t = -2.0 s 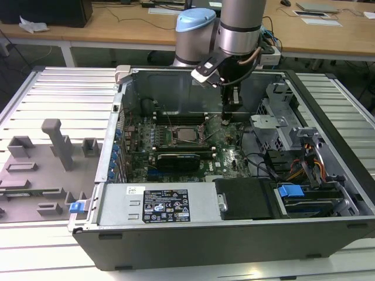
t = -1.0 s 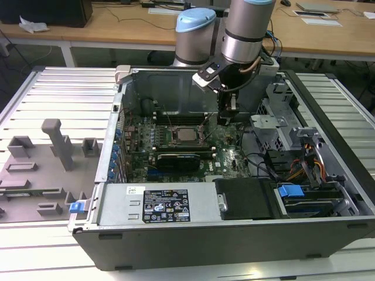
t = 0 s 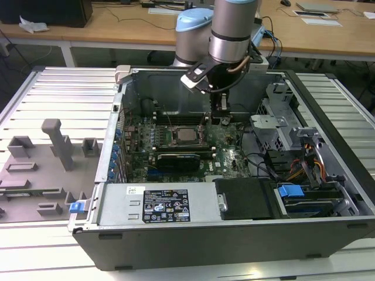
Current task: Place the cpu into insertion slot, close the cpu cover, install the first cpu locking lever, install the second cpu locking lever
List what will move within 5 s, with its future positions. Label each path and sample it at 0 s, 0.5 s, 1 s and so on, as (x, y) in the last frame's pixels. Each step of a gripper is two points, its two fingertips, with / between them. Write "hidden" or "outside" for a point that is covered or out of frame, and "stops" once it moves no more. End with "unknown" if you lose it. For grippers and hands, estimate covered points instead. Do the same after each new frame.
metal cpu cover: (203, 125) (201, 126) (197, 127) (192, 131) (187, 135) stops
gripper: (214, 124)/(214, 124) (211, 124)/(211, 124) (208, 124)/(208, 123) (206, 124)/(206, 123) (204, 124)/(204, 124) (198, 125)/(197, 125) (191, 128)/(191, 128) stops

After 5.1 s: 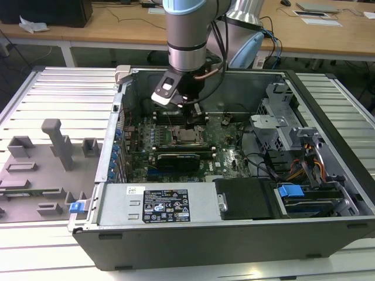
gripper: (189, 128)/(189, 128) (189, 128)/(189, 128) (189, 128)/(189, 128) (189, 128)/(189, 128) (189, 128)/(189, 127) (189, 127)/(189, 127) (189, 127)/(189, 127) (188, 127)/(188, 127) (187, 129)/(187, 129) (186, 132)/(186, 132) (184, 133)/(183, 133)

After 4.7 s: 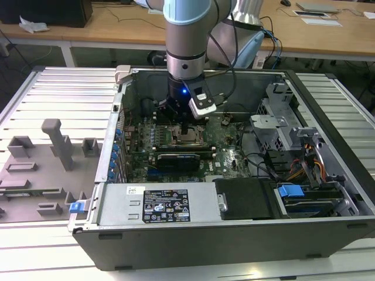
gripper: (186, 132)/(185, 132) (183, 134)/(183, 134) (181, 134)/(181, 134) (180, 135)/(179, 135) (178, 136)/(178, 136) (178, 136)/(178, 136) (178, 135)/(178, 135) (178, 135)/(178, 135) (184, 135)/(183, 135) (187, 134)/(187, 134) (187, 131)/(187, 131)

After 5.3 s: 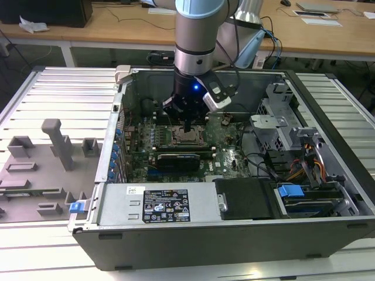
gripper: (187, 130)/(187, 130) (187, 130)/(187, 130) (187, 130)/(187, 130) (187, 130)/(187, 130) (187, 129)/(187, 129) (187, 129)/(186, 129) (184, 129)/(184, 129) (182, 129)/(181, 129) (177, 129)/(177, 129) (173, 129)/(173, 129) (169, 129)/(168, 129)

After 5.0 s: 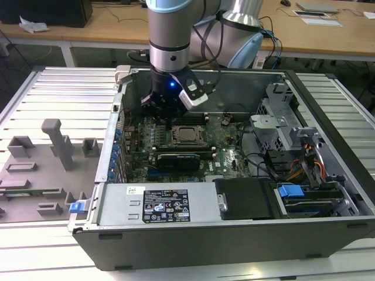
second cpu locking lever: (168, 117) (168, 117) (168, 117) (168, 117) (168, 117) (168, 117) (168, 117) (168, 116) (170, 116) (176, 118) (184, 121)
gripper: (169, 129)/(168, 129) (167, 128)/(167, 128) (167, 126)/(167, 126) (167, 124)/(167, 124) (166, 124)/(166, 124) (164, 124)/(164, 124) (165, 120)/(165, 121) (164, 117)/(163, 117) (164, 116)/(164, 116) (170, 116)/(170, 116) (176, 116)/(176, 116)

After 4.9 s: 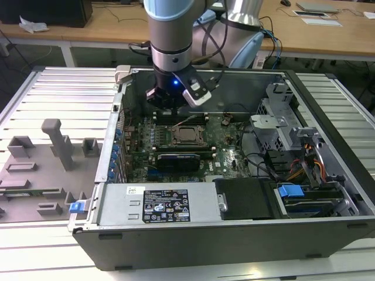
gripper: (175, 116)/(175, 116) (182, 116)/(181, 116) (188, 116)/(188, 116) (189, 116)/(189, 116) (191, 118)/(191, 118) (191, 120)/(191, 120) (190, 118)/(190, 118) (191, 118)/(191, 118) (192, 119)/(192, 119) (193, 122)/(193, 122) (193, 122)/(193, 122)

